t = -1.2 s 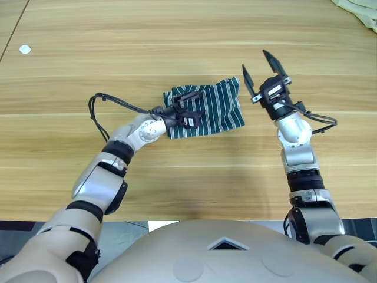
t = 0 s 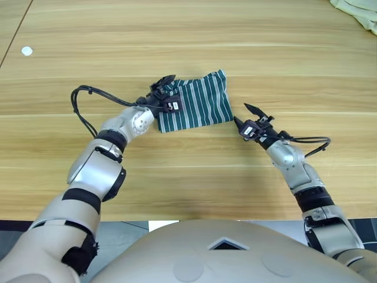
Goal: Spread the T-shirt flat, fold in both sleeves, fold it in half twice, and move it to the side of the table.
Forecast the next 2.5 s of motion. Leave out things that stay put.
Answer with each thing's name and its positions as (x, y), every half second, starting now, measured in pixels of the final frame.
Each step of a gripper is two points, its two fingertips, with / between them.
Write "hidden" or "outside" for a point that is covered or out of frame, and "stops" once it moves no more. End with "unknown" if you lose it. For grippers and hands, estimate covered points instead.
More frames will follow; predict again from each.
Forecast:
green striped T-shirt: (194, 103) (194, 101) (195, 98) (331, 99) (348, 113) (348, 113)
left gripper: (176, 75)/(178, 92) (146, 50)/(157, 66) (95, 8)/(120, 22) (92, 41)/(117, 50) (111, 52)/(132, 52) (150, 76)/(175, 80)
right gripper: (233, 116)/(244, 103) (218, 106)/(228, 94) (190, 96)/(200, 84) (323, 96)/(336, 88) (313, 43)/(331, 44) (226, 80)/(242, 77)

